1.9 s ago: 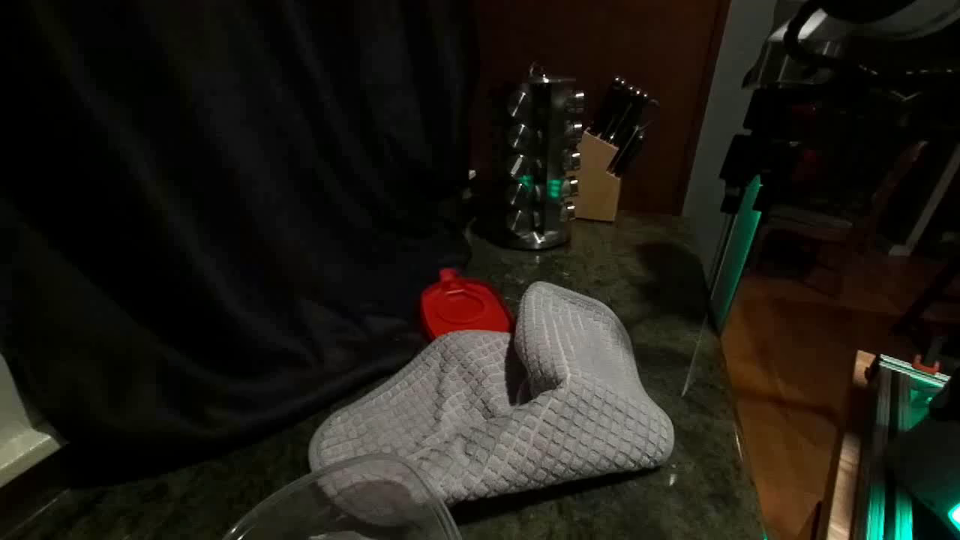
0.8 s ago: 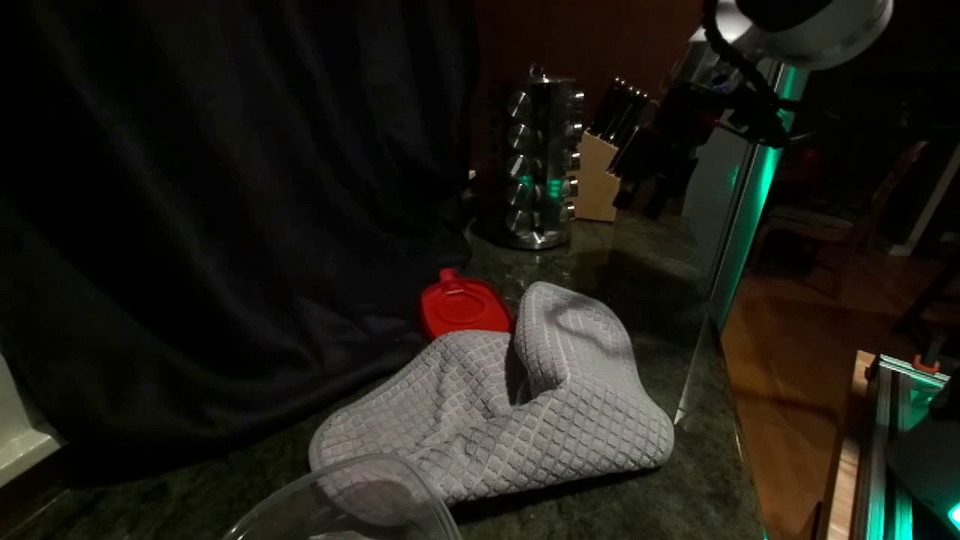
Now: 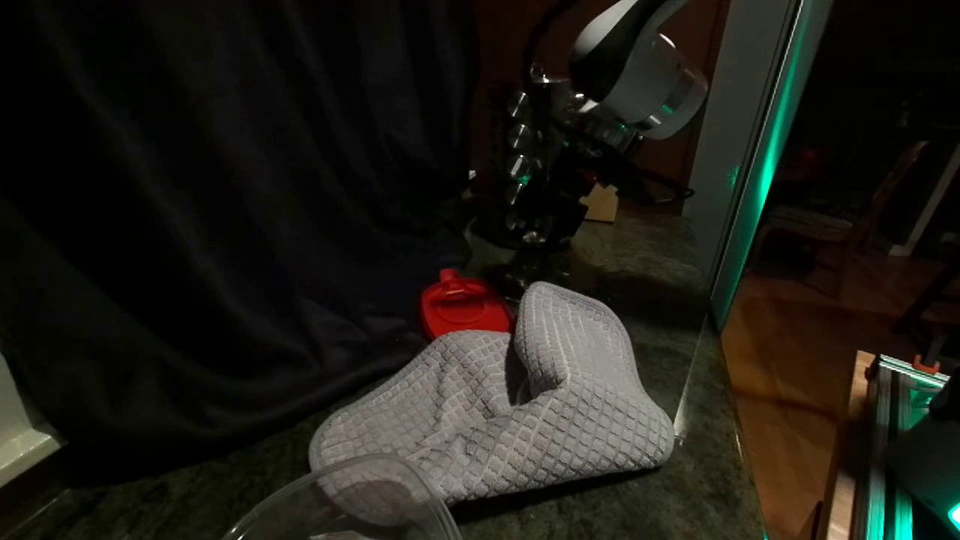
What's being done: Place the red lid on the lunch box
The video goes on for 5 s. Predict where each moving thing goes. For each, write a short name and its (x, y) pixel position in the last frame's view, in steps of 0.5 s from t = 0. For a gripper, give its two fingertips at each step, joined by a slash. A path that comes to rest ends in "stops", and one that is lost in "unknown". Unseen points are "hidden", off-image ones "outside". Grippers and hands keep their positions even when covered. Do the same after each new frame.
red plastic lid: (465, 310) (465, 310) (465, 310) (465, 310) (465, 310) (465, 310) (465, 310) (461, 310) (451, 308) (439, 288) (421, 233)
black robot gripper: (507, 240)/(542, 256) (479, 247)/(512, 266) (473, 262)/(504, 281) (463, 268)/(493, 289) (452, 272)/(480, 294) (442, 276)/(468, 299) (442, 280)/(463, 300) (442, 281)/(458, 298) (442, 280)/(451, 292) (436, 256)/(441, 266) (424, 194)/(427, 205)

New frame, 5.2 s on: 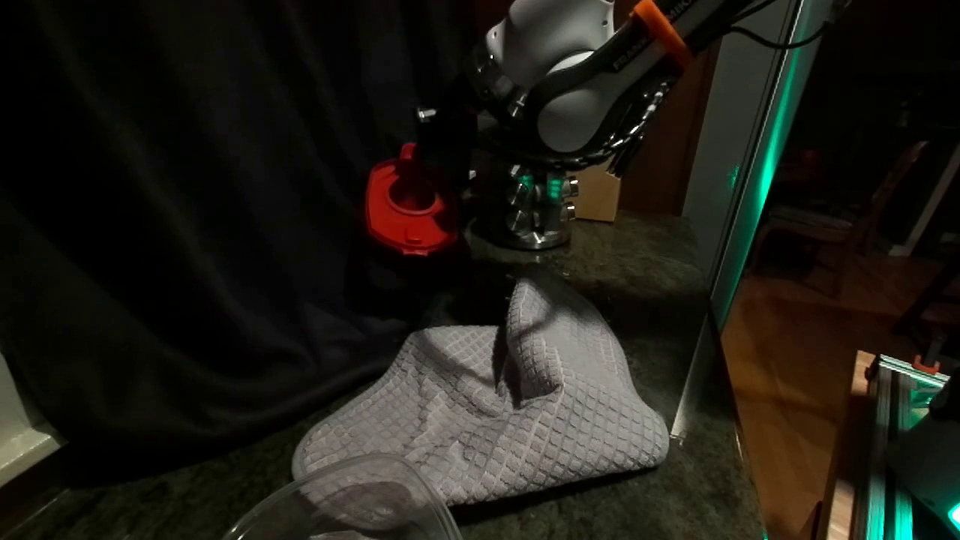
red plastic lid: (413, 206) (394, 208) (382, 251) (371, 299) (350, 357) (346, 380) (373, 357) (413, 333) (443, 366) (454, 479) (441, 495)
black robot gripper: (418, 165)/(422, 175) (390, 153)/(393, 164) (368, 176)/(371, 190) (349, 205)/(352, 220) (317, 233)/(321, 250) (300, 241)/(305, 259) (311, 235)/(317, 252) (331, 233)/(338, 248) (347, 272)/(354, 286) (354, 366)/(361, 379) (346, 384)/(354, 398)

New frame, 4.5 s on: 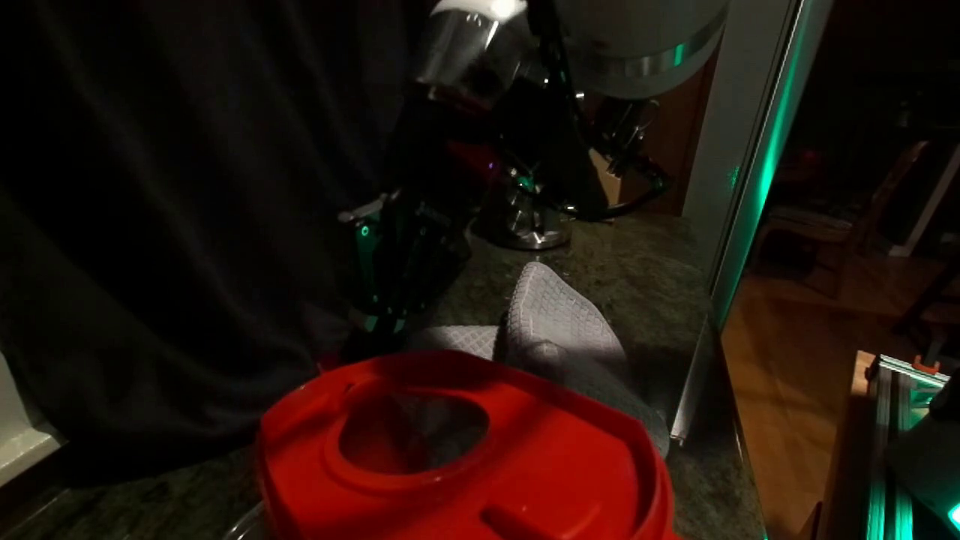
red plastic lid: (454, 478) (442, 494) (429, 509) (413, 520) (392, 525) (369, 530) (347, 538) (351, 538) stops
black robot gripper: (354, 365)/(362, 378) (346, 383)/(355, 397) (338, 402)/(348, 415) (330, 417)/(340, 430) (320, 425)/(330, 438) (308, 438)/(318, 449) (292, 458)/(304, 470) (288, 452)/(308, 468) (271, 434)/(302, 455) (255, 416)/(297, 441) (299, 370)/(333, 399)

